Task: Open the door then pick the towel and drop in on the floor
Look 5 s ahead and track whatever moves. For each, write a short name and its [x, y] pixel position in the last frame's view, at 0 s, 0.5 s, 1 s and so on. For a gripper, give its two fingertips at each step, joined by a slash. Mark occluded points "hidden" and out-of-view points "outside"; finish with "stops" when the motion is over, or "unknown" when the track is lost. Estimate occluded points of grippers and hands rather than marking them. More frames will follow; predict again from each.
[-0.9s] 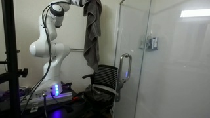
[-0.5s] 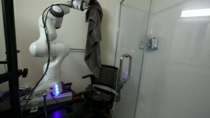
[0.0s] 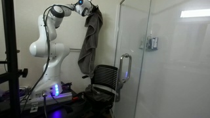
gray towel: [90, 43] [86, 47] [82, 51] [78, 56] [75, 61] [77, 64] [84, 66] [87, 66] [87, 71] [86, 75] hidden
gripper: [98, 10]/[98, 10] [90, 22]/[91, 22] [83, 21]/[83, 21] [80, 27]/[80, 27] [79, 35]/[79, 35] [85, 39]/[85, 39] [90, 40]/[91, 40] [98, 42]/[98, 42] [99, 51]/[99, 51] [99, 59]/[100, 58] [97, 58]/[100, 56]

